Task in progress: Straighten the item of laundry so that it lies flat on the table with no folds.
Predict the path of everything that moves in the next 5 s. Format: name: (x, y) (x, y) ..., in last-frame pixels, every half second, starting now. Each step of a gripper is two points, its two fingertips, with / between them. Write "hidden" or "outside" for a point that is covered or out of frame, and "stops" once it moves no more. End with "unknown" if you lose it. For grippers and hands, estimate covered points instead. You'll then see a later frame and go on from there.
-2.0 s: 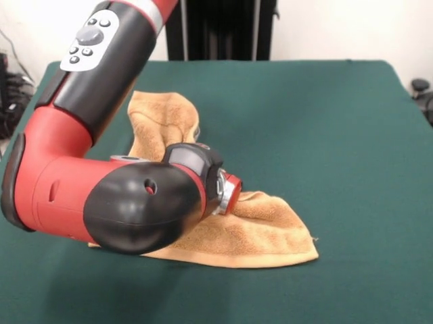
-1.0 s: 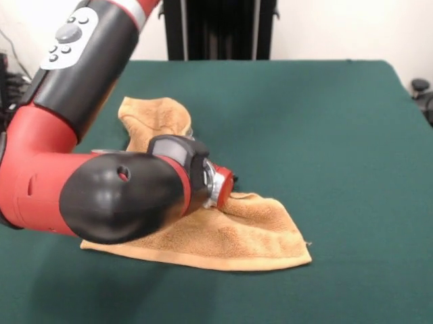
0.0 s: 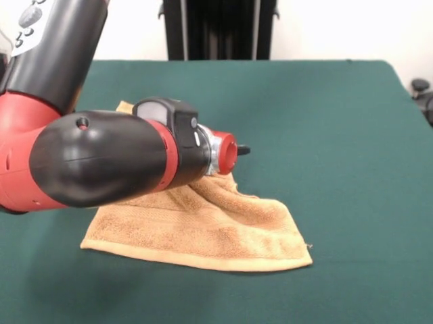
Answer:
gripper: (245, 150)/(222, 147) (245, 156)/(221, 153) (243, 186)/(220, 180) (243, 187)/(220, 179) (248, 181)/(226, 175) (266, 173)/(247, 170) (284, 167)/(265, 164) (315, 146)/(296, 146) (354, 124)/(332, 125) (349, 139)/(326, 139) (311, 161)/(288, 158)

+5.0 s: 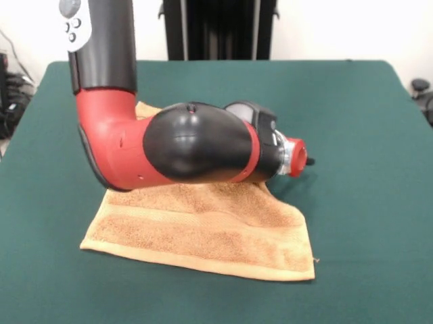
orange towel: (194, 201) (194, 201) (194, 201) (193, 202) (191, 204) (186, 207) (178, 211) stops
gripper: (311, 161)/(289, 159) (268, 158)/(245, 153) (232, 149)/(208, 143) (163, 210)/(140, 200) (130, 264)/(106, 251) (123, 278)/(99, 265) (117, 297)/(89, 283) (116, 299)/(88, 284) (117, 290)/(91, 275) (128, 271)/(101, 257) (118, 263)/(89, 248)

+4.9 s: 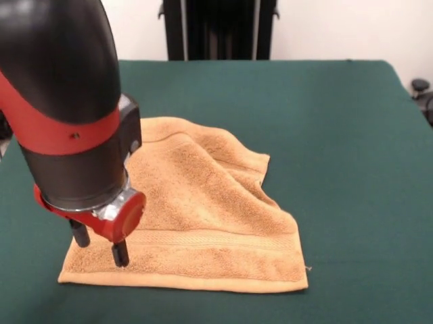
gripper: (120, 265)/(92, 250) (137, 242)/(108, 229) (190, 212)/(163, 202) (224, 199)/(199, 191) (246, 202)/(221, 194) (272, 194)/(247, 187) (287, 194)/(261, 187) (287, 209)/(263, 202) (290, 206)/(266, 199) (291, 204)/(267, 197) (286, 191)/(262, 183)

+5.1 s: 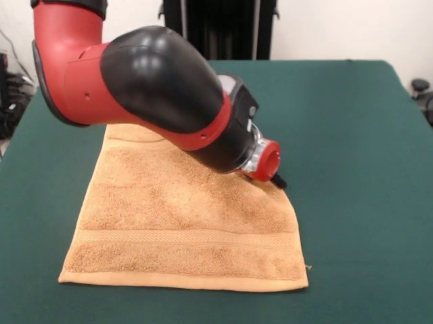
gripper: (280, 185)/(258, 177) (266, 172)/(246, 165) (252, 185)/(231, 177) (251, 189)/(230, 181) (250, 188)/(230, 180) (250, 188)/(232, 180) (252, 189)/(234, 180) (258, 187)/(240, 179) (275, 184)/(254, 176) (277, 180)/(255, 172) (274, 174)/(252, 165)

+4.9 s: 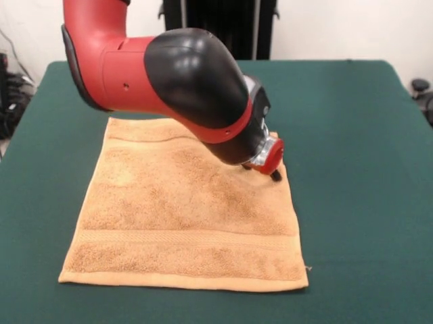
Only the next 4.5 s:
orange towel: (185, 207) (185, 201) (191, 191) stops
gripper: (275, 177)/(254, 169) (263, 152)/(243, 143) (255, 136)/(238, 127) (255, 136)/(238, 128) (255, 136)/(237, 128) (251, 134)/(231, 126) (245, 118)/(225, 111) (238, 98)/(217, 91) (222, 99)/(200, 91) (150, 163)/(132, 157)

